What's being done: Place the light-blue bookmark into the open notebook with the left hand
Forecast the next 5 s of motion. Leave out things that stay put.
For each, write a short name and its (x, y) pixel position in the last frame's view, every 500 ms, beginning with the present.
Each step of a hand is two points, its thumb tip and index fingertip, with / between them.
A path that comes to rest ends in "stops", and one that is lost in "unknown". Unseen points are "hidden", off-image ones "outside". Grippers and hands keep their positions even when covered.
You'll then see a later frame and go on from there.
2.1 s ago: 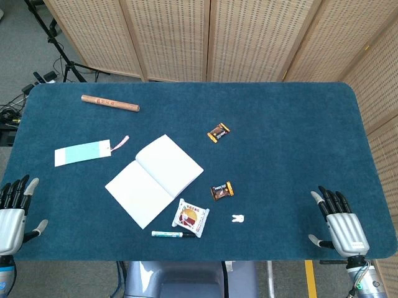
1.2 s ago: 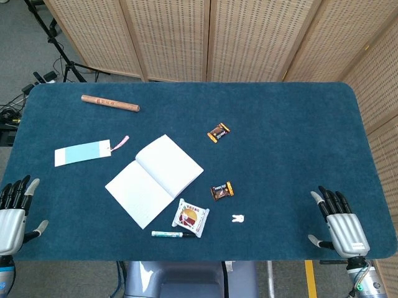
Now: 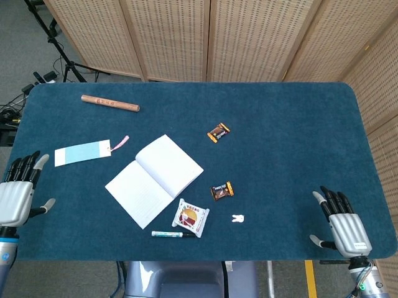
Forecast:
left robot hand: (53, 200)/(47, 156) (67, 184)/(64, 143) (72, 171)/(74, 143) (75, 166)/(76, 142) (76, 165)/(76, 142) (77, 165)/(77, 142) (77, 165)/(76, 141) (74, 164)/(73, 140) (74, 164)/(74, 140) (77, 165)/(78, 141) (78, 165)/(79, 142)

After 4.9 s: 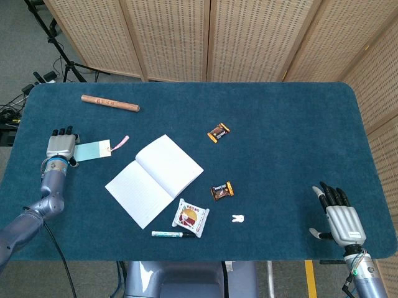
light-blue bookmark with pink tassel: (83, 153) (83, 153) (83, 153) (83, 151) (85, 145) (96, 147) (111, 160) (128, 171) (142, 178) (143, 182) (143, 184)
left robot hand: (78, 165)/(79, 142) (78, 165)/(80, 142) (78, 166)/(81, 143) (78, 163)/(81, 141) (79, 157)/(81, 136) (86, 158)/(93, 136) (98, 169)/(111, 148) (115, 178)/(129, 160) (130, 184)/(145, 167) (130, 187)/(146, 170) (130, 188)/(146, 173)
right robot hand: (310, 229)/(313, 188) (309, 229)/(313, 188) (309, 230)/(312, 188) (309, 230)/(312, 188) (309, 230)/(312, 188) (311, 230)/(314, 188) (312, 229)/(317, 187) (314, 228)/(319, 185) stops

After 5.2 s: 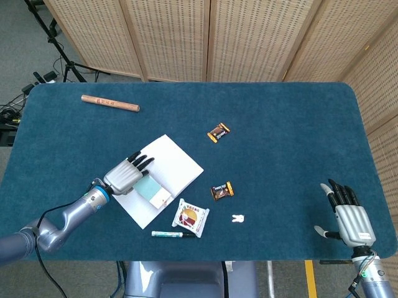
left robot hand: (132, 189)/(148, 174) (133, 189)/(149, 174) (135, 190)/(152, 174) (136, 190)/(154, 172) (134, 187)/(154, 164) (132, 191)/(152, 164) (123, 203)/(142, 174) (123, 205)/(140, 177) (124, 207)/(141, 179) stops

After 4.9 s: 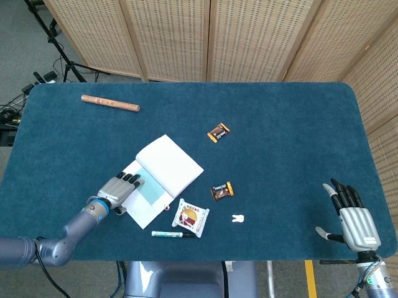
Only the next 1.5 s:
left robot hand: (125, 210)/(144, 181) (124, 202)/(142, 173) (97, 196)/(105, 161) (65, 204)/(61, 167)

